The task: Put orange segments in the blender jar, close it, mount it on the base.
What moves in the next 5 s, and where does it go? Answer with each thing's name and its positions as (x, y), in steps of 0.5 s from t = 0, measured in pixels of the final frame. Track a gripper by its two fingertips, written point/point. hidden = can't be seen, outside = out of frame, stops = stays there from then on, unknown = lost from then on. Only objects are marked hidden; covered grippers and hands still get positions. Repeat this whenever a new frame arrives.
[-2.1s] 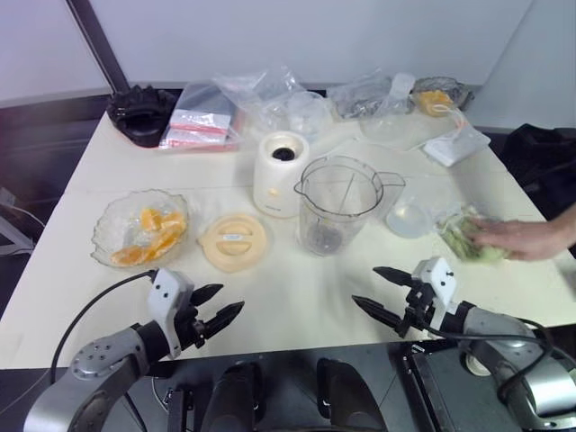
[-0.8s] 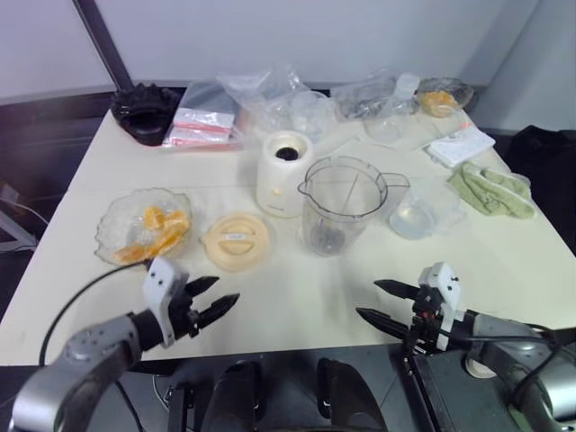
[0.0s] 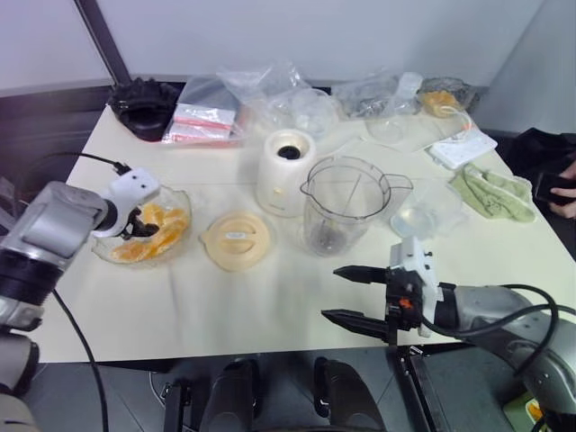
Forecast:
orange segment: (167, 236) (168, 234) (168, 234) (168, 234) (167, 233) (159, 216) (163, 174) (257, 135) (359, 152) (339, 204) (327, 219)
left gripper: (144, 214)/(159, 229) (155, 219)/(167, 234) (171, 207)/(184, 225) (171, 216)/(181, 229) (171, 223)/(177, 231) (162, 204)/(168, 211) (170, 163)/(177, 169) (269, 122)/(276, 128) (376, 134)/(384, 145) (368, 138)/(382, 164) (351, 109)/(373, 148)
right gripper: (333, 271)/(320, 312) (339, 275)/(326, 314) (340, 274)/(328, 313) (342, 275)/(328, 313) (343, 276)/(328, 313) (345, 276)/(329, 312) (355, 268)/(339, 302) (374, 255)/(354, 285) (389, 250)/(363, 278) (407, 245)/(376, 268) (431, 235)/(397, 250)

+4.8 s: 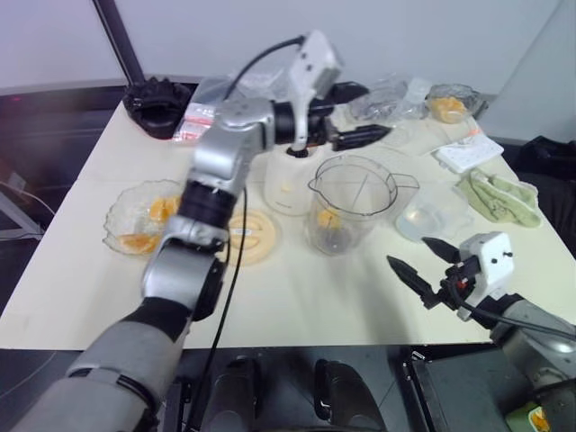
green cloth: (500, 198) (493, 194) (486, 190) stops
orange segment: (328, 219) (324, 218) (319, 218) stops
translucent plastic measuring cup: (430, 212) (424, 209) (419, 207) (418, 206) (420, 205) (422, 202) (433, 130) (410, 93) (393, 99) (383, 116) (375, 127)
pale orange blender lid: (243, 237) (239, 239) (235, 241) stops
clear blender jar: (348, 205) (343, 204) (338, 204) stops
left gripper: (369, 90)/(392, 129) (324, 137)/(345, 177) (280, 184)/(297, 226) (271, 188)/(289, 229) (269, 190)/(287, 231) (263, 189)/(281, 231) (252, 170)/(271, 210) (246, 168)/(266, 206) stops
right gripper: (421, 239)/(387, 257) (445, 230)/(412, 241) (469, 222)/(437, 225) (468, 215)/(438, 220) (453, 208)/(440, 212) (446, 202)/(440, 205) (461, 128)/(455, 133) (446, 74)/(442, 82) (427, 68)/(423, 77) (410, 79)/(407, 85) (400, 85)/(397, 90)

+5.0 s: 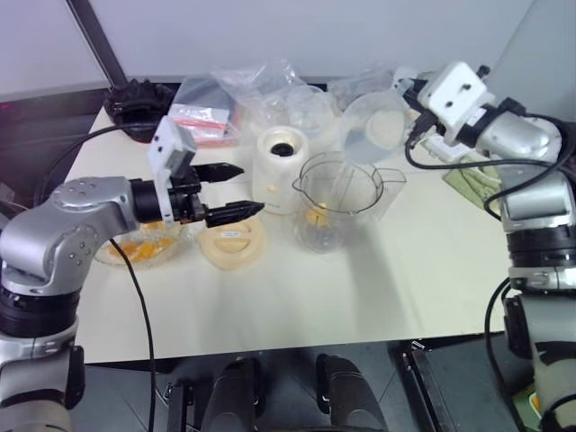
green cloth: (483, 186) (483, 186) (483, 186) (487, 184) (485, 183) (481, 182) (485, 185) (496, 189) (498, 191) stops
translucent plastic measuring cup: (375, 127) (408, 115) (452, 154) (445, 194) (442, 202) (438, 203) (442, 205) (451, 208) (453, 210) stops
pale orange blender lid: (231, 241) (231, 241) (231, 241) (231, 241) (230, 242) (226, 243) (229, 242) (236, 239) (237, 239) (239, 239) (266, 157)
left gripper: (245, 171)/(265, 204) (247, 173)/(268, 208) (259, 178)/(278, 214) (263, 183)/(283, 217) (262, 183)/(283, 216) (257, 184)/(278, 216) (238, 187)/(256, 218) (233, 204)/(241, 235) (237, 216)/(242, 237) (240, 228)/(244, 239) (266, 144)/(269, 161)
right gripper: (400, 85)/(397, 90) (447, 98)/(442, 106) (485, 152)/(480, 158) (474, 192)/(469, 197) (474, 203)/(462, 208) (485, 216)/(458, 218) (495, 232)/(458, 230) (467, 258)/(432, 268) (438, 249)/(405, 264) (409, 239)/(378, 259) (403, 242)/(375, 261)

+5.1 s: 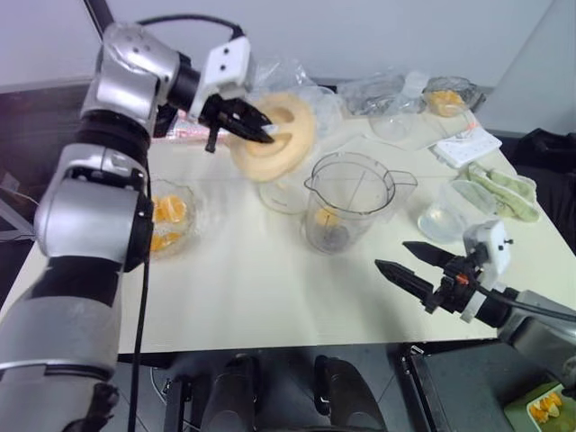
orange segment: (328, 217) (329, 218) (329, 218) (329, 218) (330, 218) (331, 219) (331, 220) (333, 220) (334, 221) (327, 221) (355, 184)
pale orange blender lid: (273, 137) (364, 121) (358, 151) (351, 181) (352, 188) (352, 188) (353, 189) (353, 188) (353, 187) (351, 189) (386, 138)
clear blender jar: (347, 203) (349, 203) (348, 203) (347, 203) (347, 204) (348, 205) (348, 205) (349, 206) (349, 206) (346, 206) (376, 164)
left gripper: (272, 123)/(275, 141) (363, 105)/(365, 126) (357, 137)/(358, 156) (352, 168)/(351, 186) (354, 176)/(352, 193) (354, 176)/(353, 193) (354, 176)/(354, 193) (357, 173)/(360, 194) (359, 168)/(365, 195) (362, 62)/(378, 92) (261, 124)/(283, 150)
right gripper: (402, 243)/(374, 261) (417, 232)/(383, 247) (422, 228)/(385, 241) (427, 224)/(387, 236) (421, 213)/(385, 222) (414, 206)/(386, 213) (406, 200)/(386, 204) (401, 200)/(386, 204) (399, 200)/(387, 204) (397, 201)/(384, 206) (426, 165)/(417, 169)

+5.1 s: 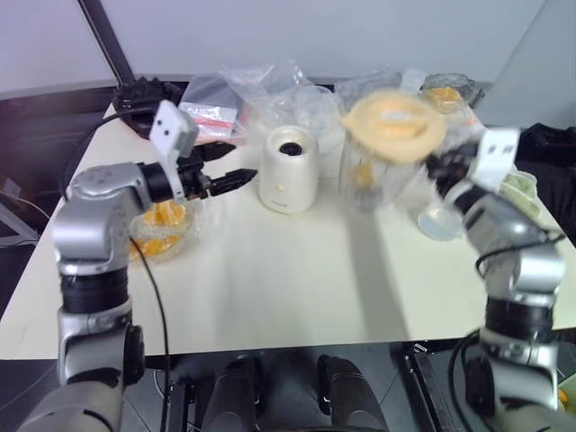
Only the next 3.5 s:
green cloth: (500, 191) (492, 187) (490, 186) (489, 185) (487, 184) (489, 185) stops
orange segment: (362, 175) (325, 102) (292, 93) (280, 100) (267, 108) (272, 113) (276, 120) (279, 124)
pale orange blender lid: (395, 125) (357, 29) (317, 15) (300, 24) (284, 33) (286, 40) (287, 47) (287, 52)
clear blender jar: (383, 153) (346, 78) (309, 71) (296, 80) (282, 90) (284, 95) (286, 101) (286, 104)
left gripper: (236, 146)/(258, 171) (205, 154)/(233, 174) (188, 162)/(218, 177) (189, 167)/(219, 181) (190, 171)/(220, 185) (193, 166)/(223, 181) (197, 161)/(227, 176) (200, 156)/(230, 171)
right gripper: (434, 156)/(425, 160) (400, 67)/(391, 72) (362, 53)/(353, 58) (347, 60)/(339, 65) (332, 67)/(324, 72) (335, 74)/(326, 78) (337, 82)/(328, 86) (337, 87)/(328, 91)

